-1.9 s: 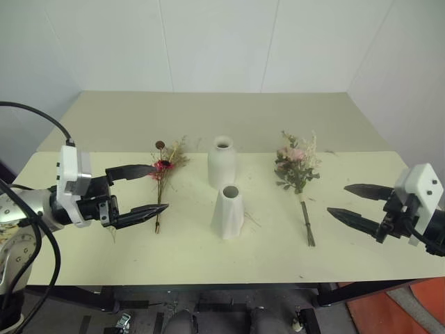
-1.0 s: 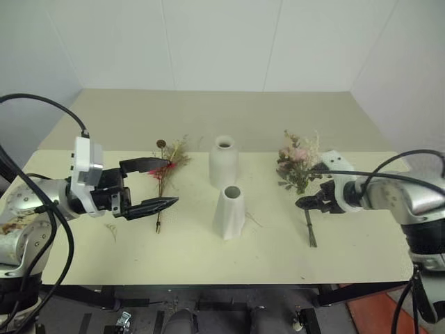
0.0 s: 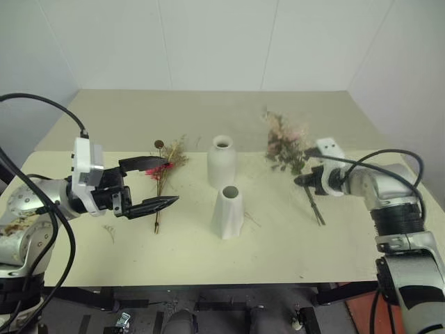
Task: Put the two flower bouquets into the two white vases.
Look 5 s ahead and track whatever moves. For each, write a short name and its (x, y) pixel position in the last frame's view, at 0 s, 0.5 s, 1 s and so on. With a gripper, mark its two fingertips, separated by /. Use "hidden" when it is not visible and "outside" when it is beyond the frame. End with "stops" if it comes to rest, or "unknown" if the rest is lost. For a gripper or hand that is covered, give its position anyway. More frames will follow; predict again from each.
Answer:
pale pink rose bouquet: (292, 157) (270, 104) (239, 63) (218, 42) (218, 52) (213, 75) (209, 94) (207, 93) (213, 93) stops
left gripper: (169, 161)/(179, 197) (168, 157)/(181, 191) (167, 155)/(181, 186) (165, 153)/(181, 183) (164, 154)/(180, 185) (164, 155)/(180, 186) (164, 156)/(180, 186) (143, 167)/(163, 189) (138, 181)/(157, 195) (160, 193)/(166, 198) (153, 190)/(156, 192)
right gripper: (296, 178)/(293, 181) (269, 132)/(266, 135) (234, 94)/(230, 97) (211, 76)/(207, 78) (211, 88)/(206, 90) (224, 105)/(209, 114) (242, 119)/(220, 134) (288, 133)/(273, 162) (293, 148)/(285, 183) (293, 153)/(285, 189) (293, 156)/(284, 192)

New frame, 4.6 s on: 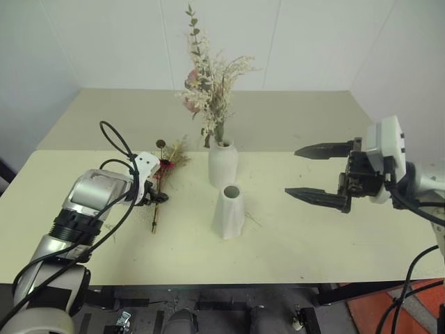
red flower and dried grass bouquet: (165, 175) (163, 172) (133, 103) (152, 70) (218, 61) (243, 75) (249, 75) (251, 71) (243, 104) (234, 140) (239, 159)
left gripper: (164, 196)/(168, 198) (150, 189)/(153, 191) (133, 147)/(136, 148) (164, 120)/(168, 123) (228, 112)/(232, 115) (243, 129)/(246, 132) (249, 129)/(252, 132) (251, 126)/(254, 129) (240, 142)/(249, 149) (226, 158)/(243, 171) (201, 168)/(213, 191)
right gripper: (293, 154)/(284, 190) (293, 157)/(284, 193) (293, 160)/(286, 196) (299, 170)/(291, 204) (310, 175)/(300, 209) (317, 179)/(305, 214) (317, 180)/(303, 213) stops

